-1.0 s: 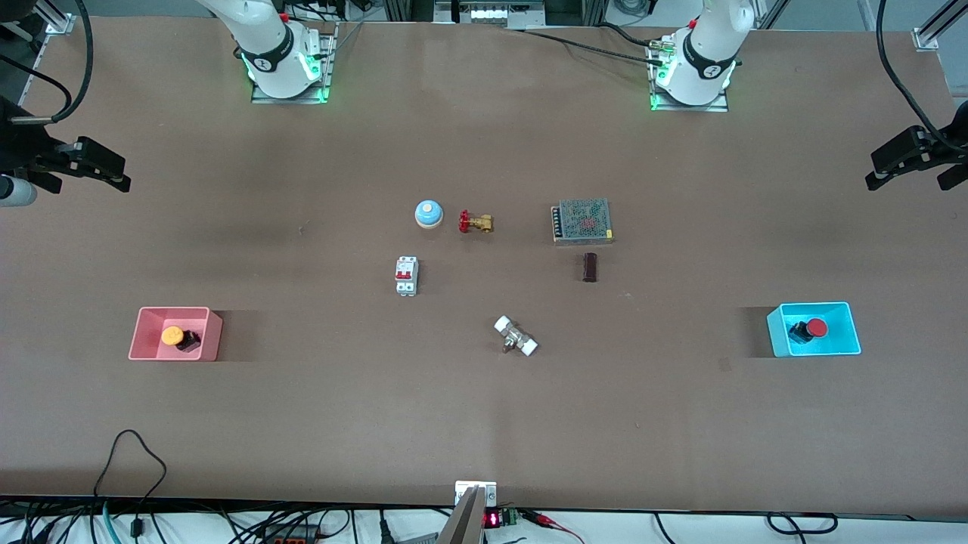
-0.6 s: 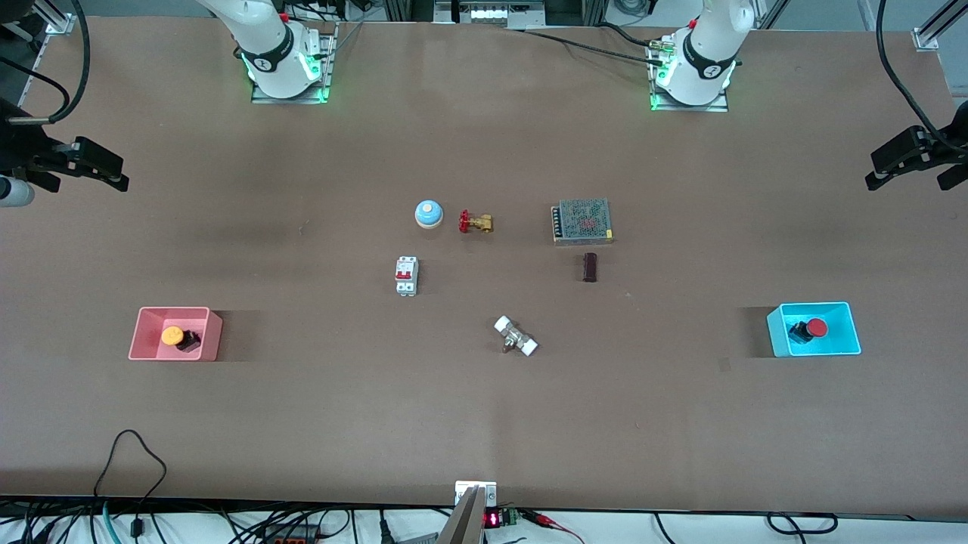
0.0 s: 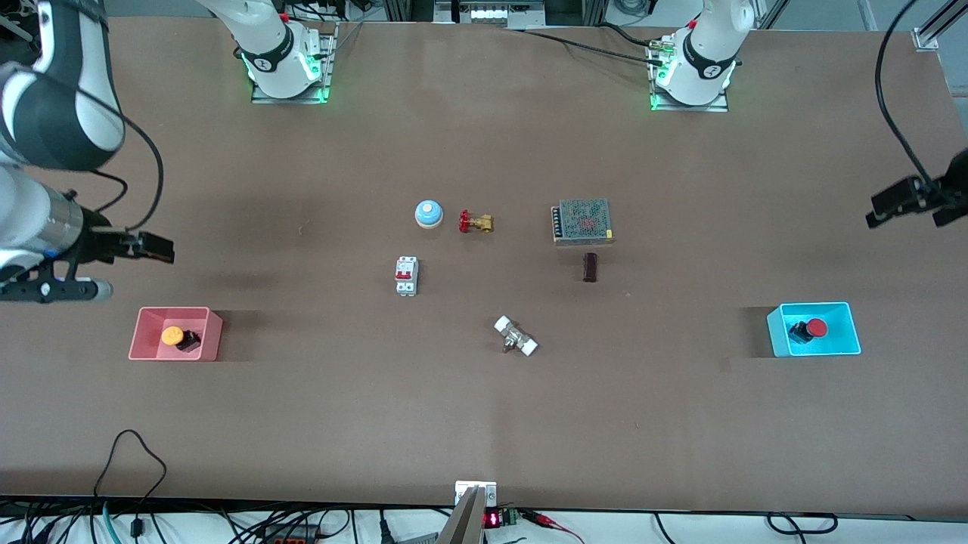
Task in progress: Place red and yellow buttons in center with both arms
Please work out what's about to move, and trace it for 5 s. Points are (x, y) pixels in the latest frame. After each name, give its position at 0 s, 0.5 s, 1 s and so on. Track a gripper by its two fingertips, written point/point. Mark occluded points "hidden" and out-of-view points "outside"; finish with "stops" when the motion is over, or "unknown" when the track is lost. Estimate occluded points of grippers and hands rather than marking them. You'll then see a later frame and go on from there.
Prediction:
yellow push button: (180, 337) (180, 337) (180, 337) (180, 337) (179, 337) (171, 336) (183, 333) (260, 326) (330, 326) (348, 322) (348, 320)
red push button: (809, 329) (809, 329) (809, 329) (809, 329) (809, 329) (809, 329) (813, 327) (823, 320) (767, 317) (685, 310) (644, 311)
robot's left gripper: (869, 222)/(932, 220) (877, 275)/(935, 276) (860, 309)/(910, 311) (816, 320)/(860, 322) (796, 322)/(837, 325) (801, 324)/(826, 326) (810, 327)/(829, 328) (834, 314)/(855, 315) (760, 311)/(780, 310) (674, 305)/(693, 303) (638, 308)/(656, 305)
robot's right gripper: (113, 256)/(168, 256) (130, 301)/(180, 303) (135, 327)/(182, 327) (146, 338)/(192, 336) (154, 339)/(189, 337) (161, 340)/(181, 340) (136, 329)/(158, 328) (241, 324)/(262, 324) (314, 328)/(333, 329) (334, 321)/(352, 324) (325, 319)/(359, 325)

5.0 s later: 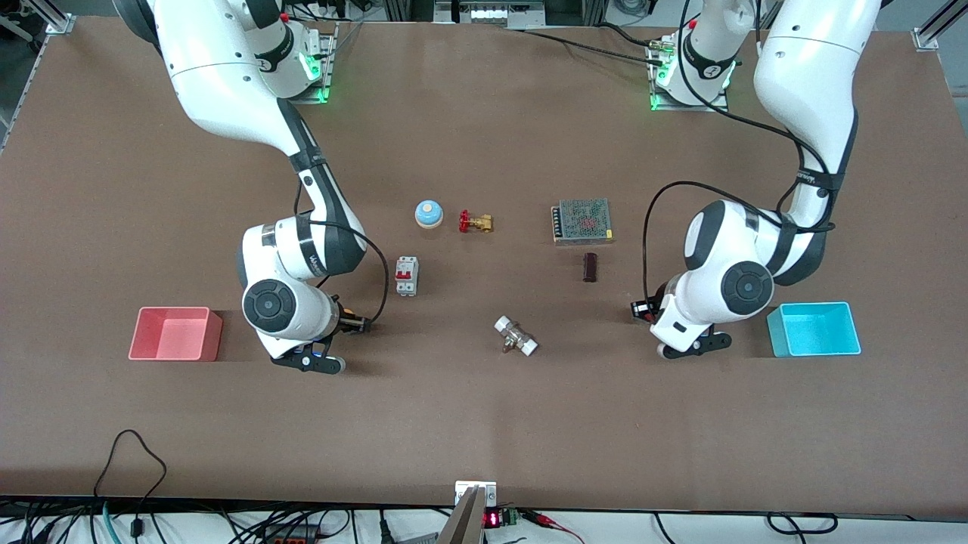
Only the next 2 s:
robot's left gripper: (640, 308)/(657, 305) (631, 312)/(659, 306) (662, 324)/(702, 314) (741, 297)/(790, 291) (813, 244)/(872, 243)
robot's right gripper: (326, 320)/(358, 325) (316, 325)/(358, 333) (246, 299)/(295, 311) (133, 273)/(185, 283) (49, 226)/(110, 228)

